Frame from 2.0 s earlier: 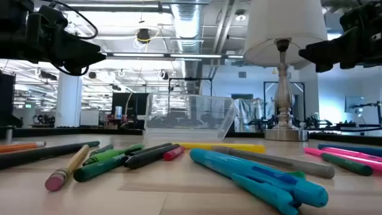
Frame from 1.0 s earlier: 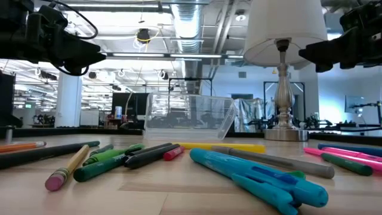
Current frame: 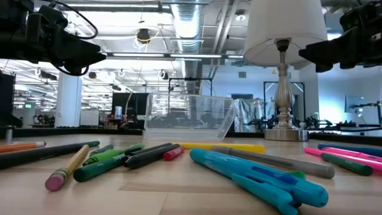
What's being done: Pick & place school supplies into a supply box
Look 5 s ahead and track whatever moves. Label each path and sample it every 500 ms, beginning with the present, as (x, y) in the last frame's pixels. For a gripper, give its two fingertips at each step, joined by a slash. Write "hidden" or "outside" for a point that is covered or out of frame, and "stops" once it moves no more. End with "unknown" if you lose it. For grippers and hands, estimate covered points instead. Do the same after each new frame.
robot's left gripper: (105, 57)/(99, 50) (105, 57)/(99, 50) (105, 56)/(99, 50) (104, 58)/(98, 47) (105, 59)/(101, 48) (103, 59)/(96, 48) (105, 56)/(100, 54) (106, 63)/(104, 54) (104, 66)/(96, 55) (105, 68)/(97, 58) (104, 67)/(94, 61)
robot's right gripper: (306, 51)/(299, 54) (306, 51)/(299, 54) (305, 50)/(299, 54) (303, 49)/(298, 47) (309, 40)/(302, 47) (308, 42)/(301, 49) (304, 37)/(298, 43) (301, 41)/(296, 48) (303, 60)/(299, 70) (287, 48)/(285, 55) (311, 112)/(314, 113)

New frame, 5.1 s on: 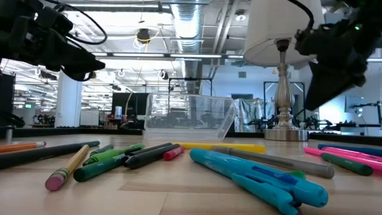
blue-handled screwdriver: (367, 151) (367, 151) (367, 151) (367, 151) (368, 151) (369, 151) (370, 151) (369, 151) (362, 145) (345, 129) (328, 113)
robot's left gripper: (104, 65)/(95, 59) (102, 78)/(92, 70) (102, 79)/(92, 72) stops
robot's right gripper: (305, 108)/(308, 109) (323, 106)/(325, 108) (334, 131)/(337, 130) (336, 145)/(341, 142) (341, 147)/(344, 145) (346, 150)/(348, 149) (350, 162)/(351, 159) (343, 156)/(344, 155) (332, 153)/(332, 151) (306, 135)/(305, 134) (285, 106)/(284, 105)

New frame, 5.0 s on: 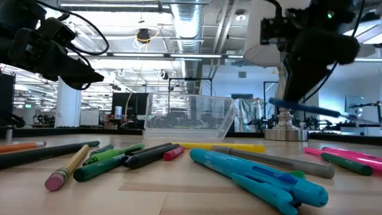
blue-handled screwdriver: (328, 113) (290, 78) (229, 65) (206, 63) (202, 73) (197, 84) (194, 96) (198, 117) (203, 129) (203, 132) (200, 132)
clear plastic supply box: (189, 118) (189, 118) (189, 118) (189, 118) (189, 118) (189, 118) (191, 120) (198, 125) (205, 125) (206, 125) (202, 125)
robot's left gripper: (103, 79)/(93, 74) (103, 79)/(93, 74) (103, 78)/(93, 74) (106, 76)/(98, 74) (106, 77)/(99, 75) stops
robot's right gripper: (285, 106)/(284, 105) (243, 63)/(242, 63) (202, 54)/(203, 53) (186, 44)/(186, 43) (170, 69)/(170, 67) (168, 73)/(168, 72) (173, 85)/(174, 85) (173, 115)/(173, 114) (174, 124)/(173, 123) (168, 130)/(168, 129) (168, 126)/(169, 125)

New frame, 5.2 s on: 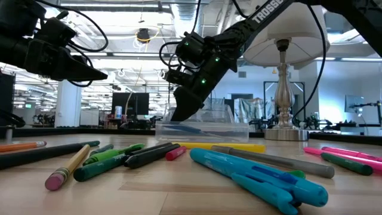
robot's left gripper: (107, 77)/(101, 76) (107, 77)/(101, 76) (107, 77)/(101, 76) (107, 77)/(101, 76) (107, 75)/(101, 74) (105, 78)/(98, 74) (94, 73)/(76, 64) (105, 56)/(89, 43) (74, 108)/(73, 107) (36, 123)/(35, 128) (17, 139)/(15, 144)
robot's right gripper: (169, 126)/(170, 125) (165, 124)/(168, 123) (168, 113)/(170, 112) (187, 96)/(187, 96) (230, 64)/(227, 67) (264, 22)/(257, 27) (267, 25)/(258, 29) (275, 21)/(264, 26) (290, 13)/(277, 19) (310, 0)/(292, 9) outside/(295, 7)

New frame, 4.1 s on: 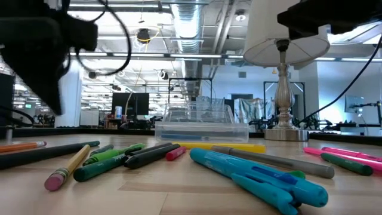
orange pencil: (13, 147) (13, 147) (13, 147) (13, 147) (14, 147) (15, 147) (22, 148) (26, 147) (30, 146) (31, 144) (32, 143)
robot's left gripper: (54, 118)/(52, 119) (33, 123)/(32, 128) (16, 139)/(14, 145) (5, 142)/(3, 147) (2, 158)/outside (2, 159)/outside (7, 159)/(5, 163) (9, 156)/(6, 159) (23, 150)/(18, 153) (28, 145)/(27, 146) (33, 139)/(33, 139)
robot's right gripper: (292, 12)/(279, 18) outside/(294, 8) stops

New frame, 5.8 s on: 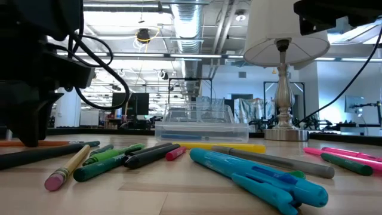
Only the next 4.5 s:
orange pencil: (32, 143) (32, 143) (32, 144) (32, 144) (32, 144) (43, 141) (55, 139) (63, 137) (67, 136) (67, 136)
robot's left gripper: (39, 143)/(30, 151) (37, 152)/(32, 155) (38, 154)/(35, 155) (36, 155)/(33, 156) (29, 157)/(28, 157) (57, 138)/(56, 138) (61, 134)/(61, 135) (78, 109)/(77, 115) (89, 114)/(97, 118) (82, 136)/(89, 140)
robot's right gripper: outside/(296, 7) outside/(296, 8) (314, 0)/(296, 9) (314, 0)/(296, 9) (314, 1)/(296, 9) (314, 1)/(296, 10) (314, 1)/(296, 10) (314, 0)/(296, 9) (301, 12)/(286, 20) (292, 25)/(279, 30)

